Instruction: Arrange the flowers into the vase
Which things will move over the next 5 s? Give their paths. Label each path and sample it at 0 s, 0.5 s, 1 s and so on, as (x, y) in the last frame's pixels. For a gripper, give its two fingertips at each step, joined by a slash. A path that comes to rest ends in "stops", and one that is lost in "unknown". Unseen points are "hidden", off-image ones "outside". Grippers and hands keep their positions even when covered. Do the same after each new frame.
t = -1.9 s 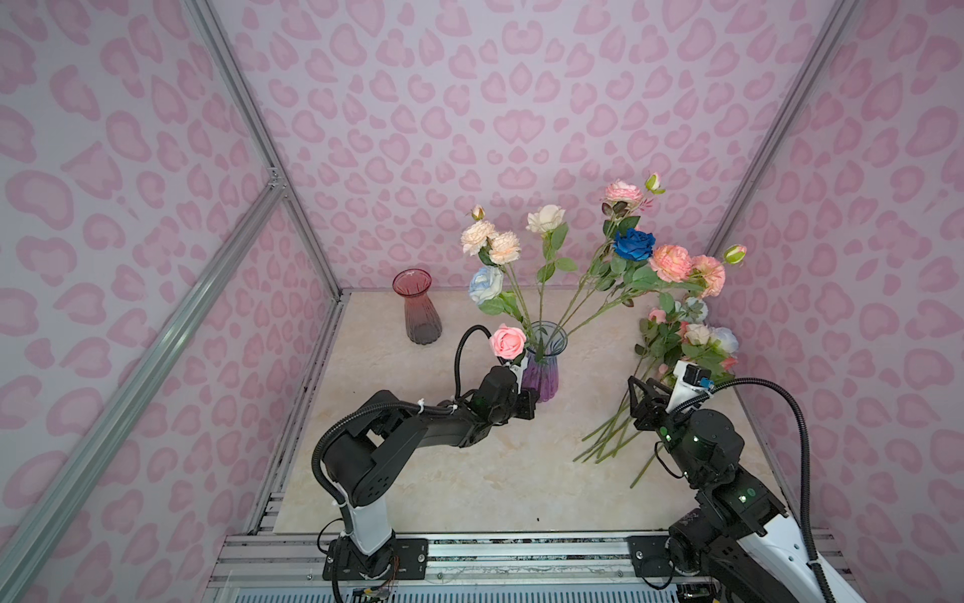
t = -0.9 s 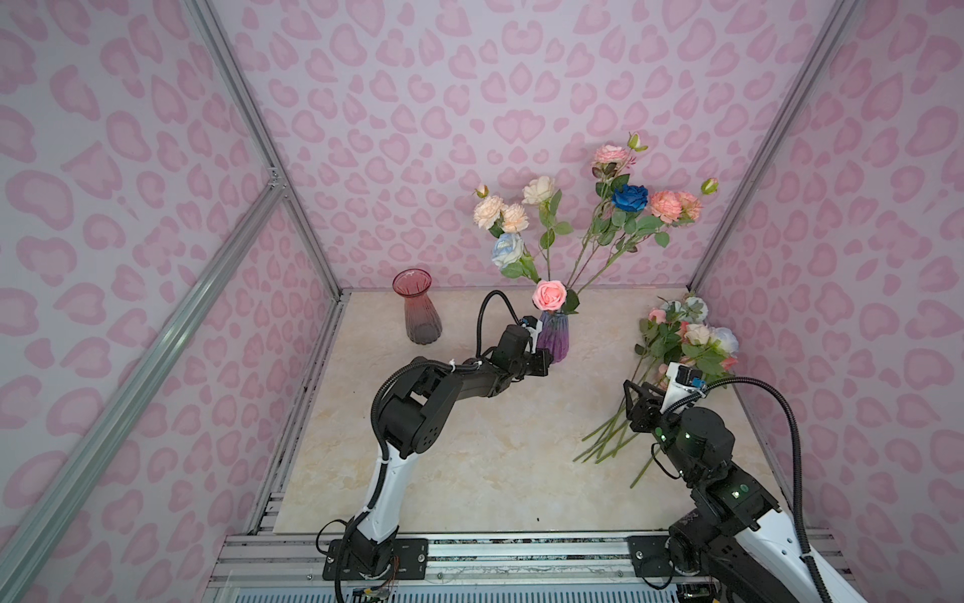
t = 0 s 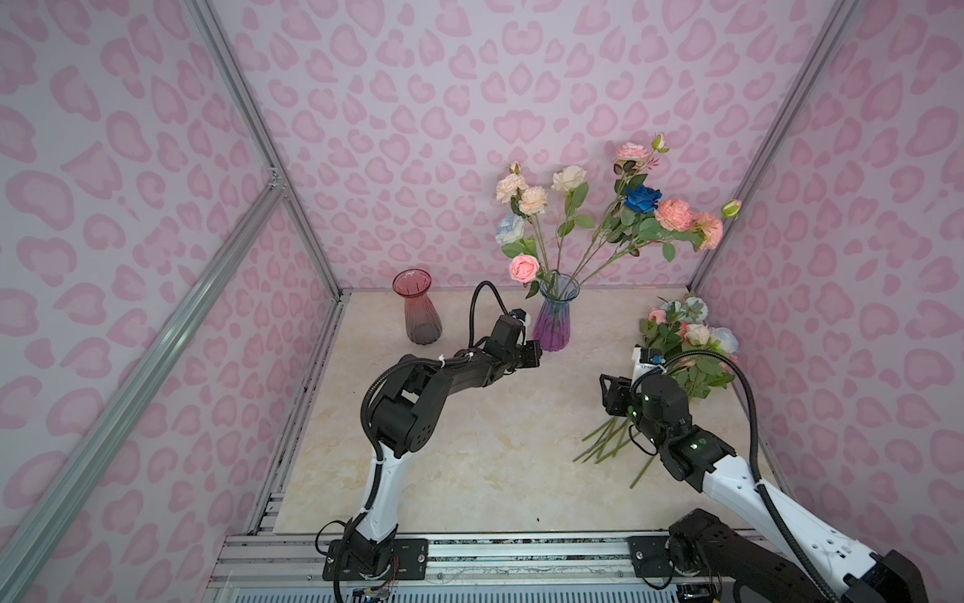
robot's left gripper: (542, 352)/(543, 351) (495, 355)/(497, 355) (408, 359)/(416, 355) (378, 339)/(394, 327) (374, 296)/(393, 280) (376, 286)/(398, 271) (387, 293)/(404, 281) (391, 292)/(406, 283) (399, 290)/(408, 285) (400, 294)/(405, 291) (401, 303)/(405, 300)
robot's right gripper: (602, 377)/(618, 379) (568, 357)/(579, 361) (549, 349)/(557, 357) (549, 339)/(556, 347) (551, 340)/(559, 348) (548, 350)/(559, 355) (556, 365)/(570, 367) (581, 371)/(597, 374) (599, 368)/(616, 371) stops

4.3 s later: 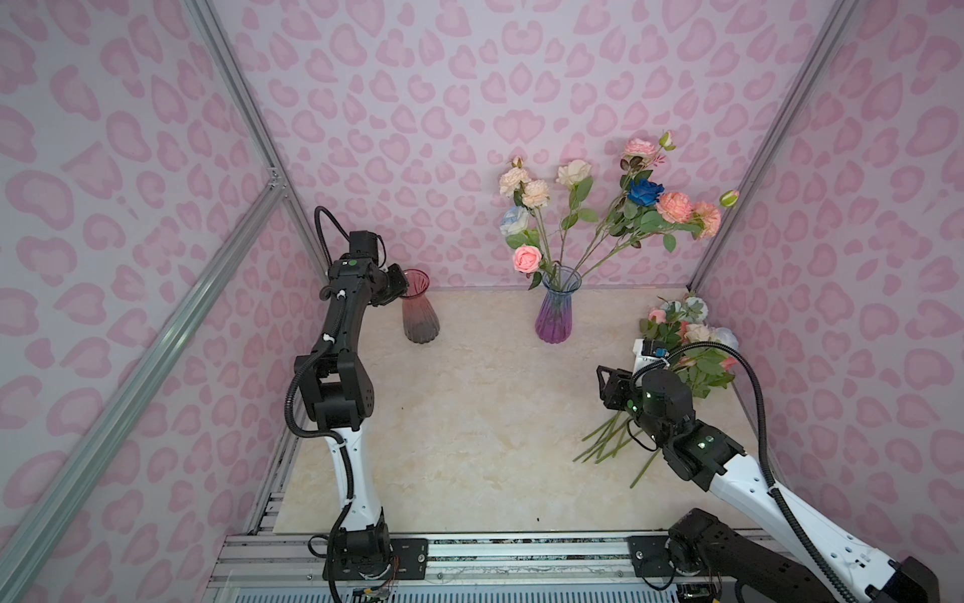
red glass vase: (416, 306) (414, 310) (415, 315) (427, 329) (464, 362) (500, 392) (525, 397) (535, 393) stops
robot's left gripper: (400, 291)/(406, 288) (400, 300)/(405, 297) (402, 311)/(405, 309) (410, 324)/(413, 322) (444, 359)/(447, 358) (478, 390)/(482, 389) (513, 390)/(517, 389) (520, 383)/(529, 382) (516, 369)/(537, 368) (477, 359)/(507, 364) (425, 404)/(462, 401)
robot's right gripper: (599, 368)/(615, 371) (603, 370)/(620, 373) (605, 368)/(621, 371) (604, 364)/(621, 367) (608, 358)/(624, 361) (633, 352)/(652, 356) (635, 355)/(654, 358) (640, 356)/(659, 360) (641, 354)/(660, 358) (646, 348)/(666, 353) (643, 365)/(654, 370)

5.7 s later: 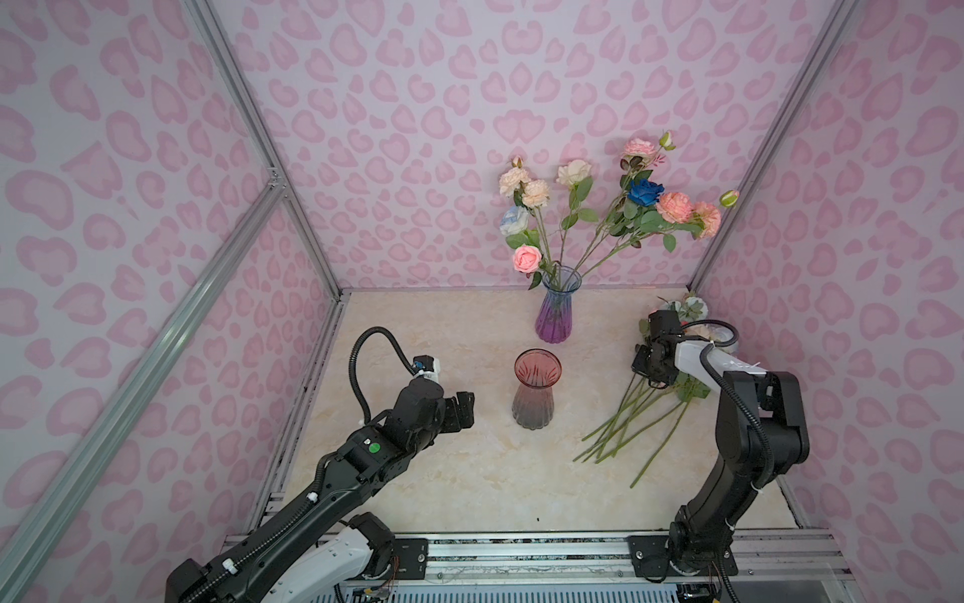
light blue multi-bloom flower stem: (654, 365) (651, 354) (646, 335) (691, 305) (719, 259) (668, 240) (617, 221) (577, 217) (579, 260) (568, 279) (550, 279)
robot's left gripper: (438, 400)/(473, 397) (443, 396)/(478, 393) (443, 395)/(477, 392) (440, 392)/(474, 388) (432, 390)/(465, 385) (430, 389)/(464, 384) (412, 395)/(447, 389) (411, 395)/(446, 388) (420, 394)/(455, 388) (427, 389)/(462, 383) (429, 389)/(463, 384)
robot's right gripper: (646, 372)/(649, 373) (648, 366)/(649, 366) (646, 350)/(647, 350) (672, 330)/(672, 331) (683, 329)/(684, 329) (660, 293)/(660, 293) (572, 270)/(573, 270) (556, 306)/(556, 306) (553, 329)/(555, 329) (550, 342)/(559, 341) (590, 342)/(603, 342)

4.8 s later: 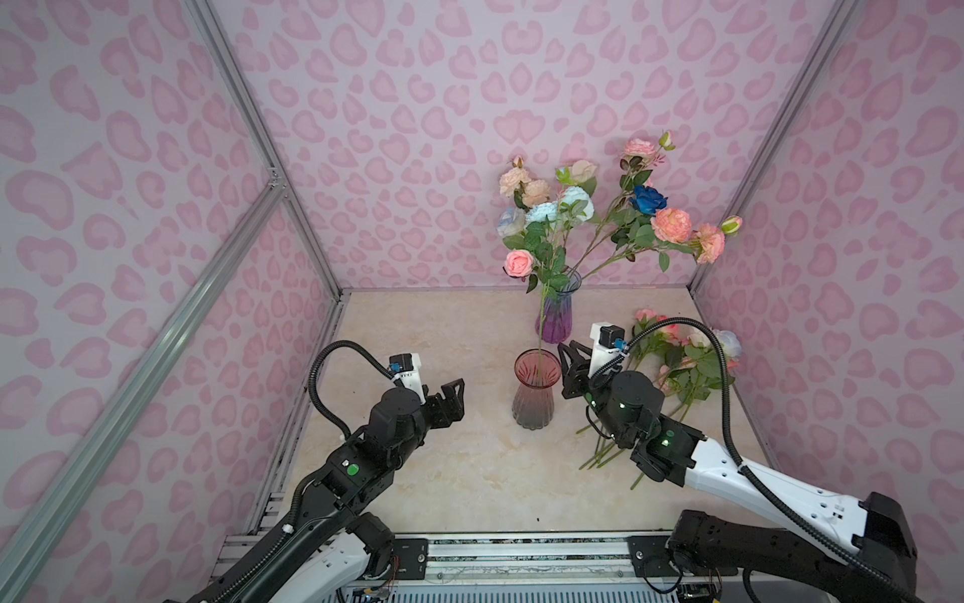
pale blue single rose: (664, 378) (664, 378) (664, 378) (664, 378) (665, 373) (683, 354) (718, 344) (676, 299) (634, 259) (603, 226) (584, 214)
robot's left gripper: (428, 387)/(462, 382) (435, 387)/(469, 383) (456, 391)/(487, 391) (457, 391)/(488, 390) (458, 387)/(490, 387) (453, 384)/(484, 384) (449, 377)/(481, 376) (431, 374)/(465, 370) (394, 400)/(429, 390) (392, 409)/(427, 398) (396, 414)/(430, 403)
robot's right gripper: (560, 344)/(570, 343) (667, 356)/(679, 361) (652, 374)/(661, 382) (646, 376)/(653, 383) (650, 377)/(650, 377) (665, 359)/(665, 359) (678, 361)/(679, 361) (637, 332)/(637, 332) (598, 301)/(598, 301) (572, 279)/(573, 279) (559, 272)/(560, 272)

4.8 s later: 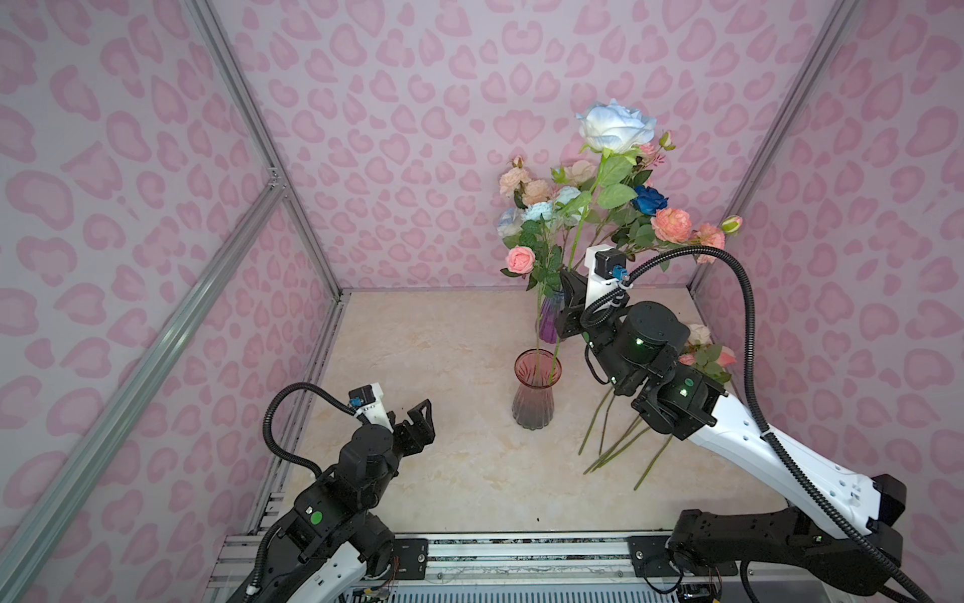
pale blue single rose: (589, 213) (575, 216) (542, 256) (517, 290) (524, 299) (531, 308) stops
bright pink rose: (649, 403) (649, 403) (649, 403) (649, 403) (649, 403) (649, 403) (649, 403) (649, 403) (647, 398) (648, 374) (665, 355)
robot's left gripper: (395, 412)/(429, 402) (403, 418)/(437, 407) (418, 414)/(450, 406) (416, 411)/(449, 404) (418, 410)/(450, 402) (424, 406)/(457, 399) (435, 401)/(467, 395) (438, 403)/(470, 397) (442, 401)/(474, 396) (442, 398)/(475, 394) (436, 393)/(469, 388)
robot's right gripper: (562, 272)/(563, 271) (553, 269)/(554, 269) (531, 282)/(531, 281) (516, 326)/(516, 325) (525, 340)/(531, 337) (555, 341)/(566, 337) (658, 337)/(669, 339) (661, 376)/(668, 381) (655, 386)/(657, 388) (649, 359)/(649, 359) (661, 355)/(661, 355)

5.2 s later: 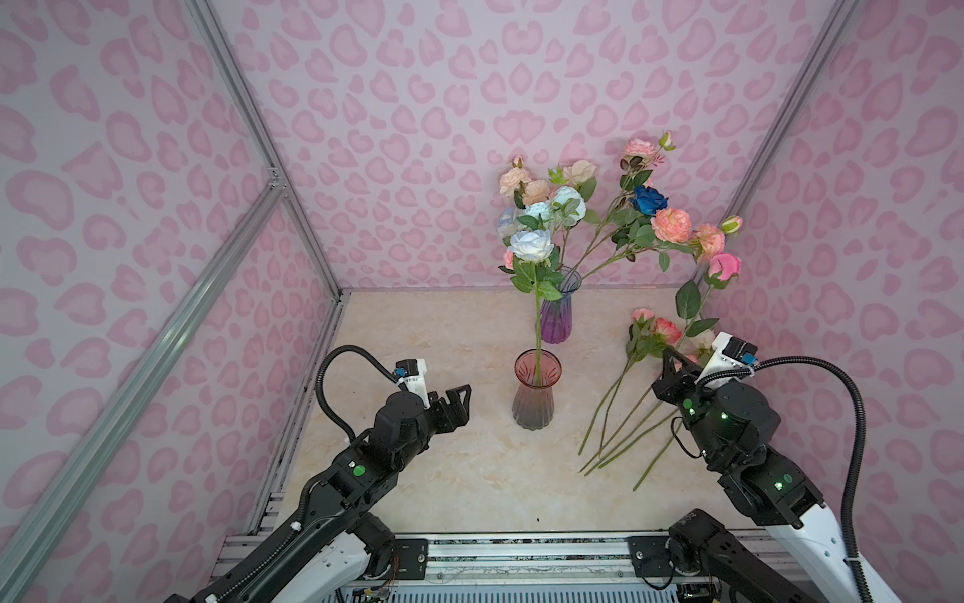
bright pink rose: (675, 351) (647, 305) (598, 273) (596, 239) (564, 294) (573, 328) (582, 334) (588, 335) stops
robot's left gripper: (438, 393)/(469, 388) (423, 402)/(454, 395) (394, 408)/(425, 398) (400, 404)/(433, 393) (404, 405)/(437, 395) (413, 402)/(446, 393) (422, 400)/(454, 391) (431, 391)/(463, 383) (434, 390)/(466, 382) (435, 396)/(468, 389) (446, 394)/(478, 389)
robot's right gripper: (666, 349)/(666, 350) (633, 322)/(633, 322) (577, 283)/(577, 283) (590, 246)/(590, 246) (552, 310)/(553, 310) (562, 323)/(571, 322) (587, 330)/(609, 329) (619, 344)/(644, 344) (693, 365)/(708, 373) (670, 397)/(683, 409) (659, 396)/(666, 404)

